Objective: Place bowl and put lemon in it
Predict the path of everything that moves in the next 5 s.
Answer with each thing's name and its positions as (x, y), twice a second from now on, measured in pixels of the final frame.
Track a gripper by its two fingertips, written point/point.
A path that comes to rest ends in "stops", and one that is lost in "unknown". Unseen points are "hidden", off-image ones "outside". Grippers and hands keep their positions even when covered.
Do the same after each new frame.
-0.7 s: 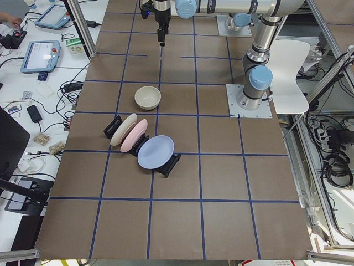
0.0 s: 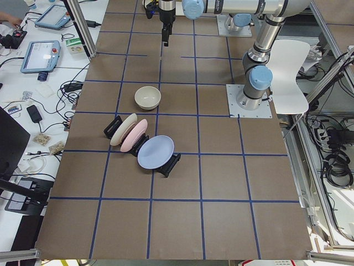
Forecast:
cream bowl: (148, 98) (148, 98) (148, 98) (148, 98) (148, 98) (148, 98) (148, 98) (148, 98) (148, 86) (149, 69) (150, 52)
right gripper (near arm): (166, 46)/(165, 42) (165, 47)/(165, 42) (164, 49)/(164, 45) (159, 62)/(159, 58) (154, 75)/(154, 70) (151, 91)/(150, 86) (150, 111)/(149, 105) (149, 112)/(148, 107) (150, 97)/(149, 94) (151, 79)/(150, 77) (152, 61)/(151, 59)

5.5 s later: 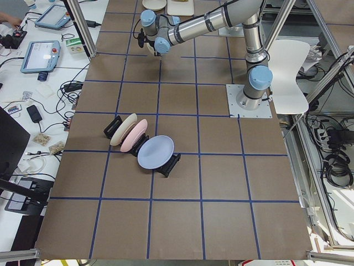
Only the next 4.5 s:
yellow lemon: hidden hidden hidden hidden (157, 43) (159, 50) stops
right gripper (near arm): (158, 56)/(157, 54) (155, 59)/(154, 55) (152, 61)/(151, 57) (150, 62)/(149, 57) (153, 58)/(152, 53) (160, 51)/(160, 47) (165, 50)/(165, 45) stops
left gripper (far arm): outside outside (159, 24)/(159, 20) (157, 34)/(157, 30) (157, 45)/(157, 40) (158, 51)/(158, 47) (159, 52)/(159, 47) outside outside outside

